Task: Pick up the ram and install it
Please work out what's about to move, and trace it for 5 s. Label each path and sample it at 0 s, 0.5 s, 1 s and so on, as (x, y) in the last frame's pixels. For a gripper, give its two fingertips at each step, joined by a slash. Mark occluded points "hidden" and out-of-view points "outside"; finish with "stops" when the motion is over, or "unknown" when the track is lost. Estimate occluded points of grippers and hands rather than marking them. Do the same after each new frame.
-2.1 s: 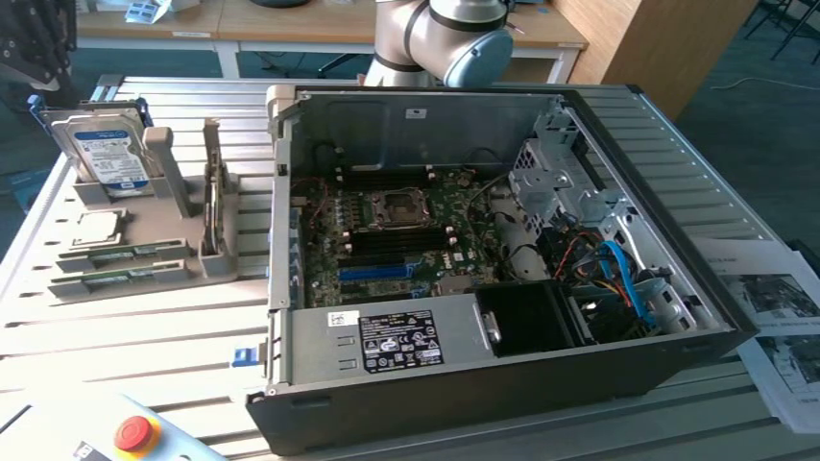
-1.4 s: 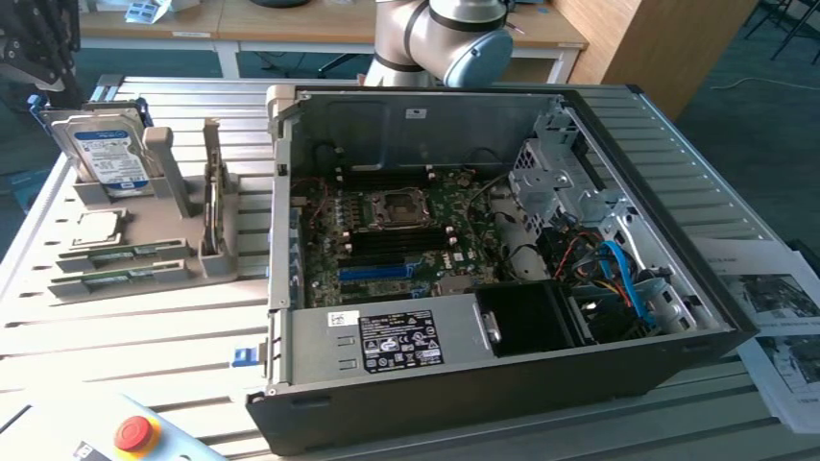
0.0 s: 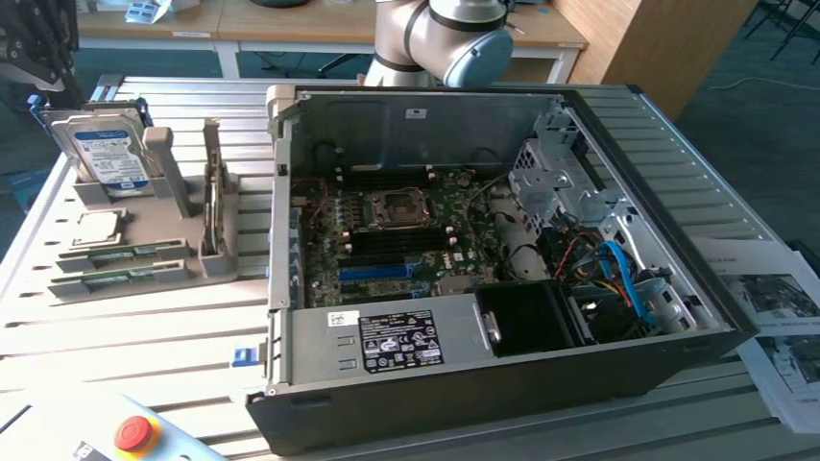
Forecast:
gripper: (76, 109)/(76, 109) (77, 112)/(77, 112) (77, 114)/(77, 114) (77, 114)/(77, 114) (77, 114)/(77, 114) (79, 112)/(75, 117) (80, 110)/(75, 119) (81, 113)/(76, 122) (83, 118)/(78, 127) stops

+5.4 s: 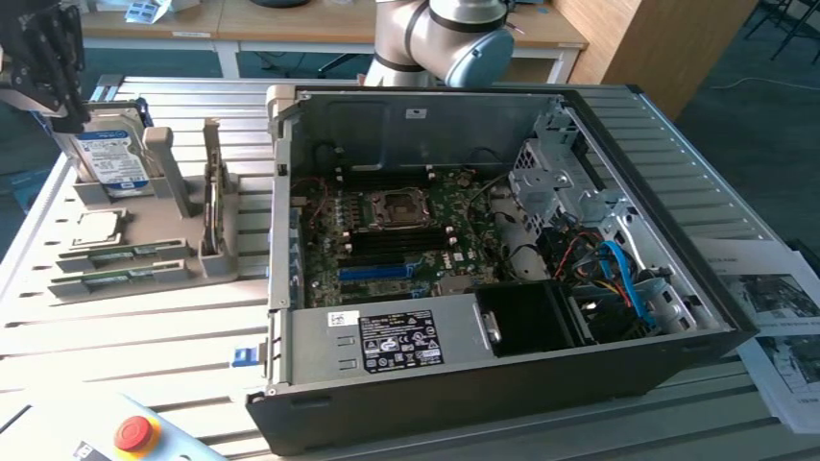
gripper: (82, 124)/(77, 133) (80, 129)/(75, 138) (78, 133)/(73, 143) (77, 135)/(72, 144) (77, 135)/(72, 144) (76, 135)/(72, 144) (77, 135)/(72, 144) (78, 138)/(74, 147) (80, 142)/(76, 151) (82, 145)/(78, 154) (84, 149)/(80, 158)

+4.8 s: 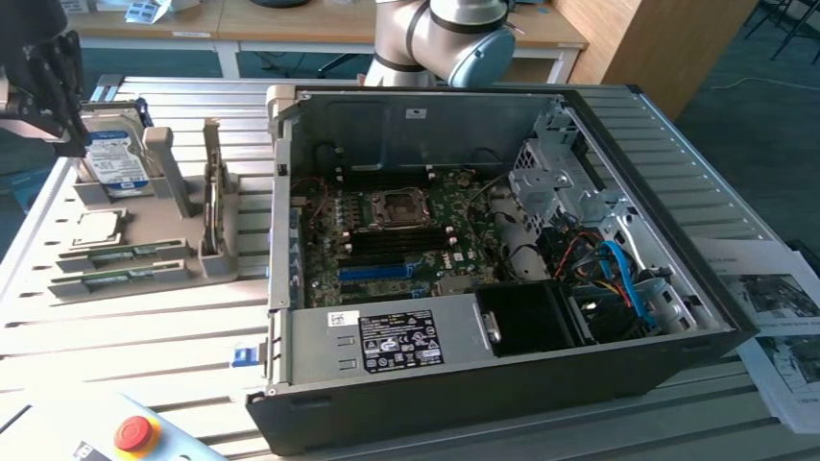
gripper: (83, 148)/(79, 157) (85, 152)/(81, 161) (87, 155)/(83, 165) (90, 160)/(86, 169) (93, 166)/(89, 175) (96, 172)/(92, 181) (99, 178)/(96, 187) (102, 184)/(98, 193) (105, 189)/(101, 198) stops

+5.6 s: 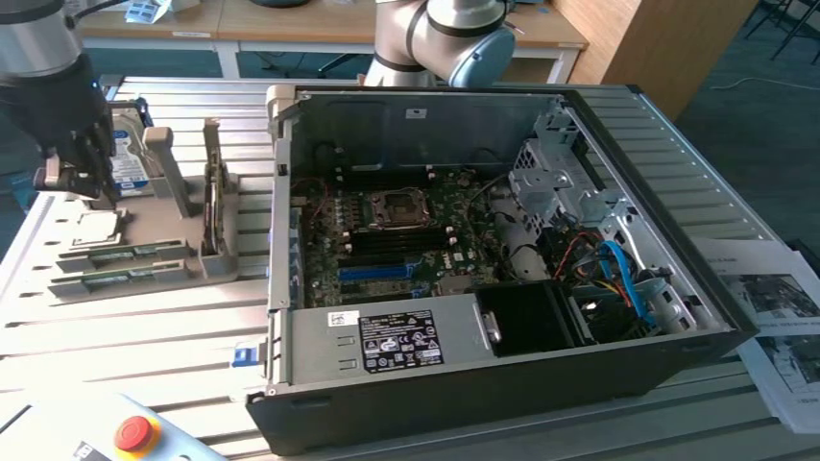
gripper: (110, 199)/(107, 208) (111, 201)/(108, 210) (111, 201)/(108, 210) (110, 204)/(107, 213) (109, 208)/(106, 217) (108, 211)/(105, 220) (107, 213)/(104, 223) (107, 216)/(104, 225) (107, 218)/(104, 228) stops

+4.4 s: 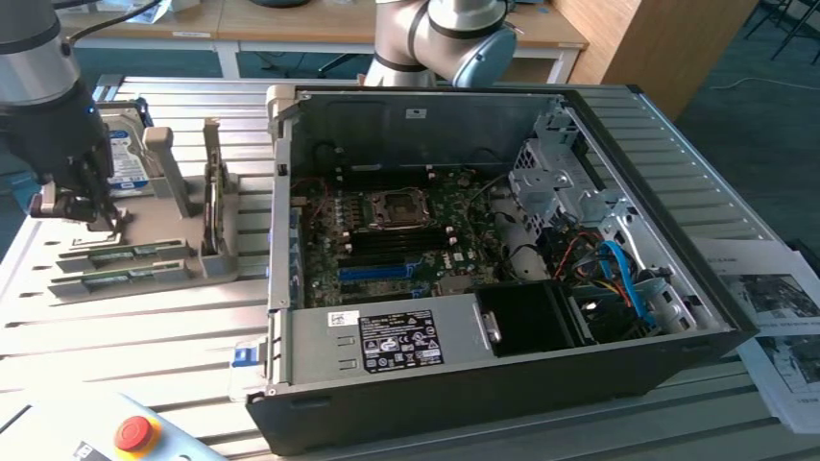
gripper: (108, 220)/(105, 230) (110, 222)/(106, 232) (111, 224)/(107, 234) (112, 226)/(108, 236) (113, 228)/(109, 238) (113, 230)/(110, 239) (114, 230)/(110, 240) stops

